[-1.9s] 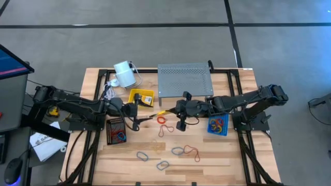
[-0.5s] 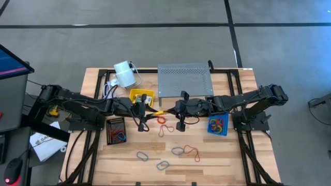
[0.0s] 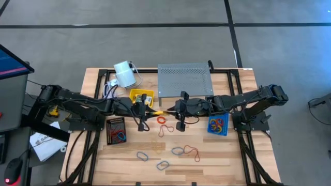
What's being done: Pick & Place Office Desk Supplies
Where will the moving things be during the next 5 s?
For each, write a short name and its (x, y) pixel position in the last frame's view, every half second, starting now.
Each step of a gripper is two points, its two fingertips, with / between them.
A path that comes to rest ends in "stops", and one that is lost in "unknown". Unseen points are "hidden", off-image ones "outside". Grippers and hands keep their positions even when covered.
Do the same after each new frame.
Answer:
small yellow packet: (161, 113) (155, 108) (147, 101) (141, 93) (141, 93) (143, 95) stops
robot's left gripper: (160, 114)/(159, 115) (158, 112)/(158, 113) (142, 100)/(142, 101) (137, 95)/(138, 96) (138, 94)/(138, 95) (138, 94)/(139, 95) (139, 96)/(139, 96) (141, 95)/(141, 96) (141, 95)/(141, 98) (141, 93)/(142, 100) (143, 95)/(144, 104)
robot's right gripper: (167, 112)/(167, 110) (165, 113)/(167, 105) (171, 109)/(172, 103) (179, 110)/(181, 105) (188, 113)/(190, 109) (194, 117)/(196, 114) stops

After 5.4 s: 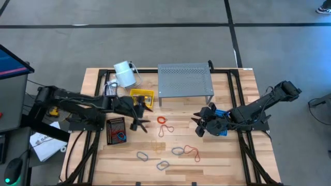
robot's left gripper: (153, 112)/(151, 121) (159, 118)/(156, 126) (160, 120)/(156, 127) (161, 119)/(157, 126) (160, 120)/(158, 125) (159, 122)/(158, 123) (156, 123)/(156, 123) (153, 123)/(153, 123) stops

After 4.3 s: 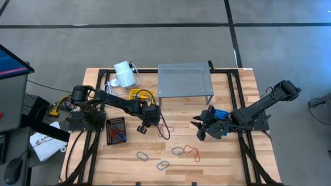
orange-red tape ring: hidden hidden hidden hidden (158, 118) (164, 119) (165, 118) stops
robot's left gripper: (154, 122)/(152, 125) (154, 122)/(152, 125) (153, 124)/(153, 125) (151, 123)/(151, 123) (158, 120)/(158, 120) (163, 121)/(163, 121) (163, 120)/(163, 120) (163, 121)/(162, 121) (163, 121)/(162, 121) (163, 120)/(162, 121) (164, 118)/(162, 121)
robot's right gripper: (191, 122)/(193, 118) (191, 122)/(193, 118) (191, 123)/(193, 119) (191, 123)/(193, 119) (185, 121)/(186, 116) (177, 117)/(178, 108) (168, 120)/(169, 111) (163, 122)/(163, 114) (163, 120)/(163, 117) (163, 119)/(163, 118) (165, 118)/(165, 117)

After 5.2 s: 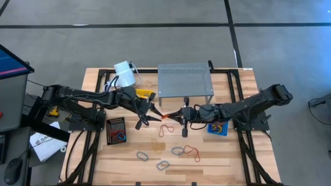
orange-red tape ring: (165, 116) (191, 110) (210, 111) (215, 120) (215, 122) hidden hidden hidden (214, 124) hidden hidden
robot's left gripper: (164, 117)/(162, 121) (155, 108)/(153, 115) (152, 106)/(151, 114) (151, 108)/(150, 116) (154, 115)/(152, 122) (156, 117)/(154, 123) (156, 120)/(154, 127) (164, 124)/(161, 131) (166, 124)/(163, 130) (164, 125)/(161, 131) (167, 123)/(164, 129)
robot's right gripper: (167, 117)/(167, 116) (189, 106)/(189, 106) (213, 111)/(213, 111) (218, 122)/(218, 122) (217, 125)/(217, 125) (216, 125)/(217, 125) (216, 126)/(218, 124) (214, 127)/(220, 122) (212, 124)/(219, 119) (206, 118)/(213, 112) (204, 119)/(211, 113)

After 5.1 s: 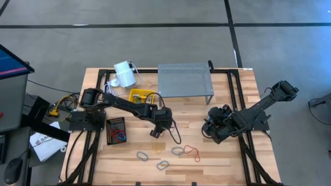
red rubber band: (165, 130) (165, 130) (165, 129) (165, 128) (159, 123) (150, 116) (125, 115) (116, 125) (117, 128) stops
robot's left gripper: (168, 124)/(165, 130) (167, 127)/(164, 132) (165, 131)/(165, 131) (162, 129)/(162, 129) (159, 123)/(159, 123) (150, 119)/(150, 119) (130, 118)/(130, 118) (117, 123)/(117, 123) (113, 128)/(113, 128) stops

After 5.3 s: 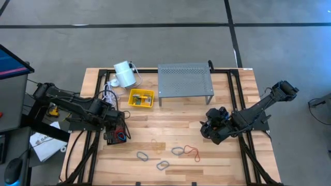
blue rubber band: (142, 156) (142, 156) (142, 156) (142, 156) hidden hidden hidden hidden hidden (122, 130) (120, 127)
robot's left gripper: (115, 129)/(115, 130) (124, 130)/(123, 135) (137, 143)/(134, 148) (140, 147)/(136, 154) (142, 152)/(137, 158) (143, 153)/(138, 159) (143, 153)/(140, 159) (143, 157)/(143, 157) (140, 154)/(140, 154) (127, 135)/(127, 135) (115, 127)/(115, 127)
robot's right gripper: (200, 122)/(206, 115) (200, 122)/(206, 115) (200, 122)/(206, 116) (199, 123)/(205, 117) (199, 124)/(204, 117) (197, 127)/(202, 120) stops

